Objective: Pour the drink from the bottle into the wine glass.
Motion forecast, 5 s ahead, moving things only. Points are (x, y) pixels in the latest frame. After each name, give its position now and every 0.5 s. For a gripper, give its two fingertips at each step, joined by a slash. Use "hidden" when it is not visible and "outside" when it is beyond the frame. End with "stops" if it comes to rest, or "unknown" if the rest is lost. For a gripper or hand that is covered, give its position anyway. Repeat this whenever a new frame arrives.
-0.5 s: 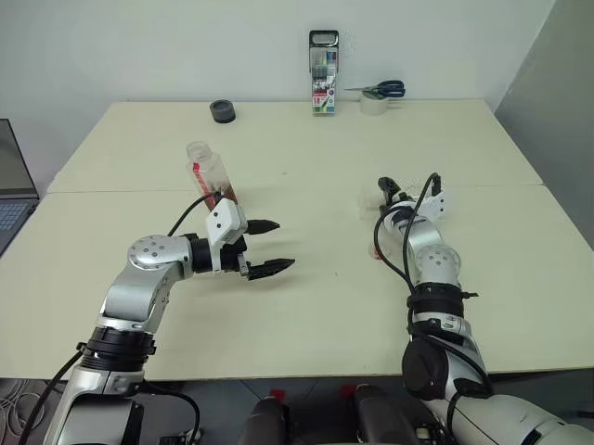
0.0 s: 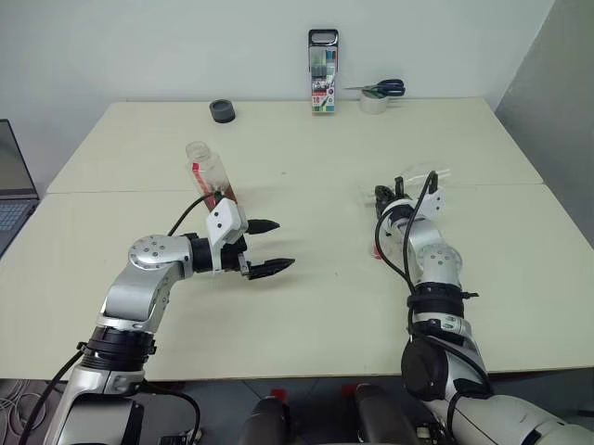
clear wine glass: (406, 184) (372, 181) (339, 178) (321, 179) (317, 182) (317, 182) (319, 182) (325, 183) stops
clear plastic drink bottle with red label: (212, 179) (210, 179) (209, 180) (211, 179) (212, 179) (212, 179) (215, 179) (222, 177) (226, 176) stops
left gripper: (280, 225)/(296, 261) (266, 219)/(286, 250) (252, 212)/(276, 240) (245, 204)/(271, 233) (245, 195)/(272, 224) (248, 185)/(277, 213) (225, 217)/(258, 234) (208, 214)/(243, 226) (202, 198)/(237, 210) (210, 178)/(244, 191) (214, 166)/(246, 175)
right gripper: (378, 186)/(399, 177) (353, 191)/(369, 184) (327, 196)/(338, 191) (313, 202)/(323, 198) (302, 211)/(325, 197) (307, 218)/(333, 198) (334, 259)/(353, 225) (331, 270)/(349, 231) (324, 266)/(343, 225) (322, 259)/(343, 219) (321, 254)/(343, 213)

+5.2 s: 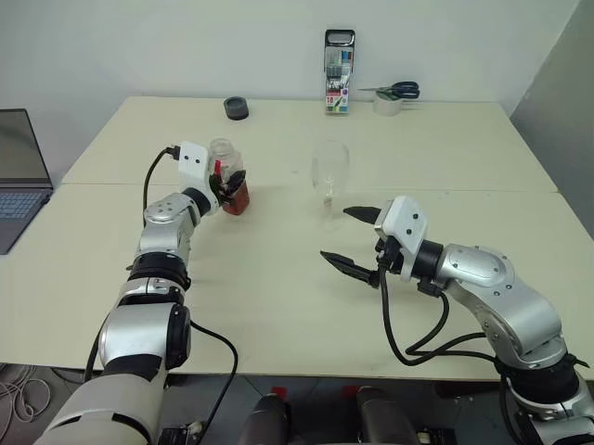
clear plastic drink bottle with red label: (229, 176) (273, 135) (288, 123) (287, 119) (290, 108) (286, 104) (285, 103) (283, 101) (283, 98) (283, 98) (274, 109)
left gripper: (214, 163)/(245, 171) (266, 126)/(294, 139) (286, 121)/(305, 119) (291, 129)/(298, 98) (293, 119)/(305, 88) (291, 115)/(304, 85) (290, 113)/(303, 83) (287, 112)/(300, 83) (287, 109)/(301, 79) (287, 109)/(301, 79) (273, 111)/(294, 98)
right gripper: (320, 251)/(343, 210) (343, 215)/(374, 180) (352, 205)/(386, 172) (357, 203)/(392, 172) (354, 206)/(388, 175) (354, 209)/(387, 178) (349, 210)/(383, 180) (344, 210)/(380, 182) (343, 210)/(378, 183) (338, 215)/(373, 186) (333, 217)/(366, 183)

